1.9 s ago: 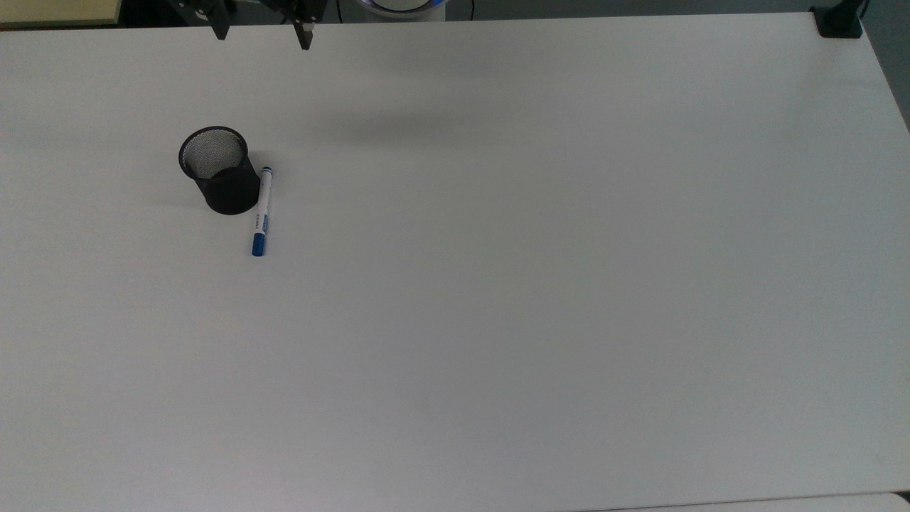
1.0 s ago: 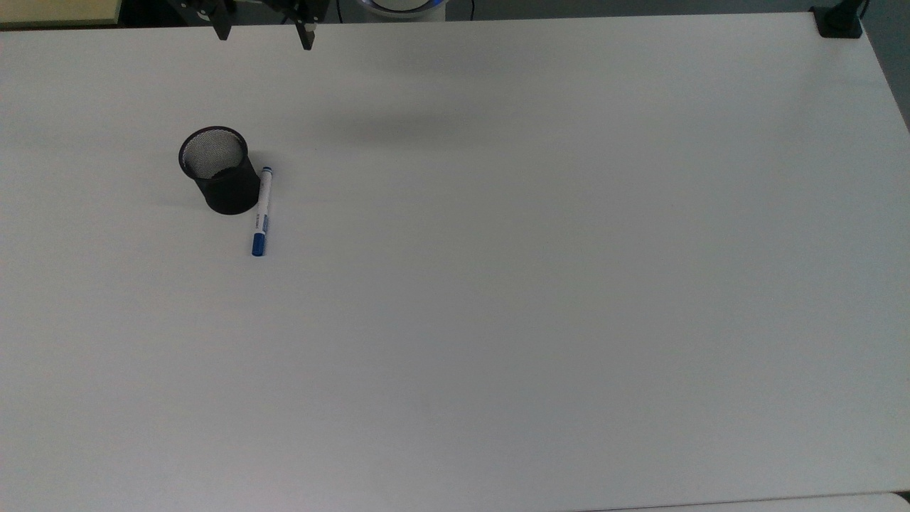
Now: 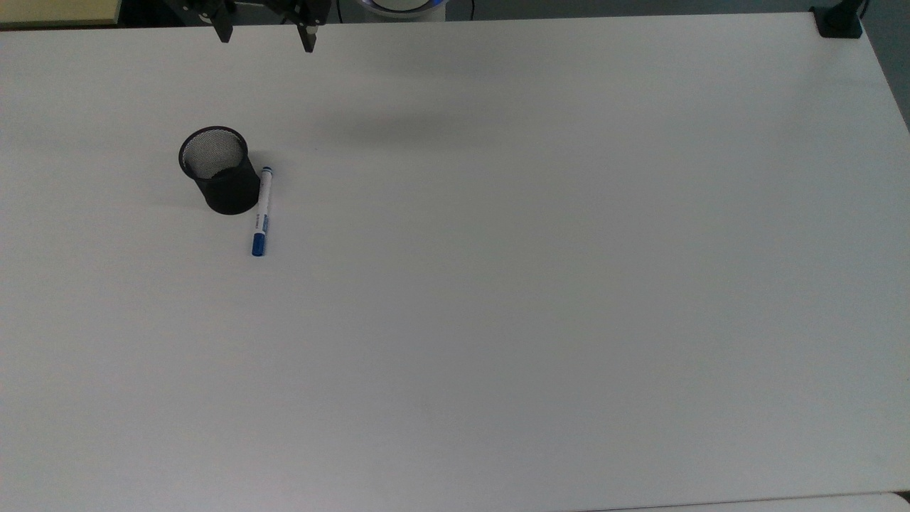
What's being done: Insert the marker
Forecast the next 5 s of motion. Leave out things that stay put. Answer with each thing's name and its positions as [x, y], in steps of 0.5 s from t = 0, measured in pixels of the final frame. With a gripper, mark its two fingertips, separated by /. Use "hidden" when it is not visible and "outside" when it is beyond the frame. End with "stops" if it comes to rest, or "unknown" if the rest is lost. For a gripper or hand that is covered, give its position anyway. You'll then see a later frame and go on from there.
gripper: [231, 37]/[307, 46] [223, 67]/[299, 77] [224, 143]/[297, 154] [238, 184]/[309, 195] [245, 197]/[309, 204] [234, 207]/[290, 212] [219, 207]/[271, 212] [237, 219]/[286, 222] [241, 228]/[284, 230] [247, 234]/[278, 235] [256, 235]/[271, 236]

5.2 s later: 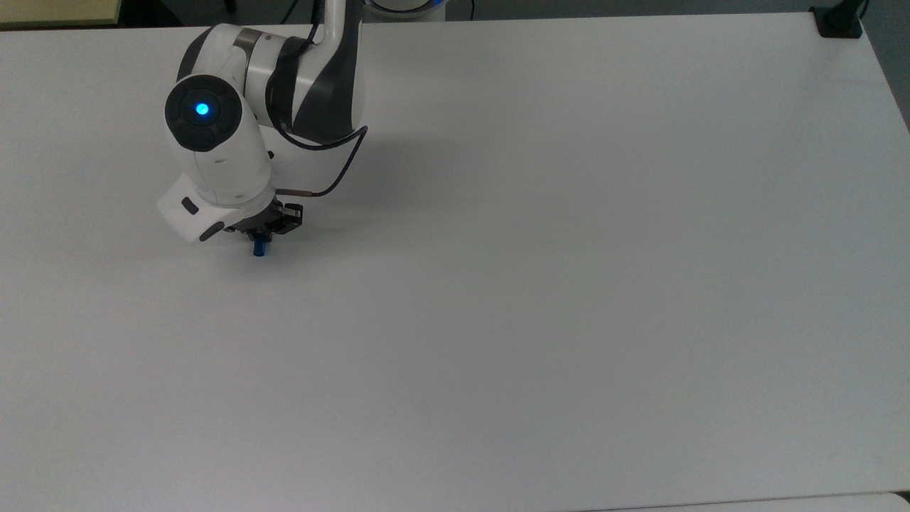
white marker with blue cap: [263, 212] [263, 212] [248, 200] [223, 169] [192, 147] [179, 151] [182, 171] [186, 174] [200, 165] [201, 162] [209, 163]
gripper: [256, 235]/[268, 235] [256, 235]/[267, 235] [239, 223]/[251, 224] [210, 190]/[223, 191] [167, 150]/[181, 151] [166, 174]/[179, 176] [164, 197]/[177, 199] [169, 195]/[181, 197] [183, 185]/[195, 186] [184, 182]/[197, 183] [164, 171]/[185, 174]

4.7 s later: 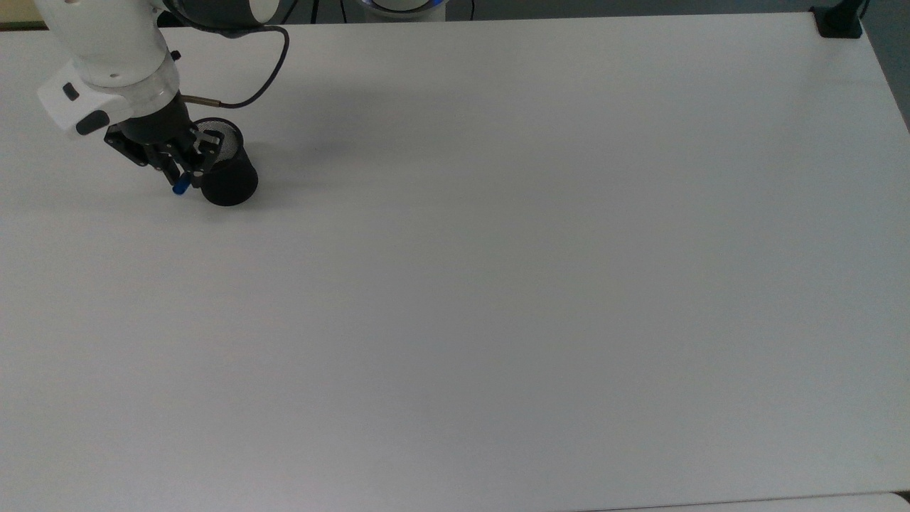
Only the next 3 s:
gripper: [179, 180]/[198, 182] [162, 169]/[183, 172] [123, 126]/[192, 134] [165, 28]/[243, 27] [180, 7]/[259, 3] [181, 17]/[260, 16] [181, 16]/[259, 17]

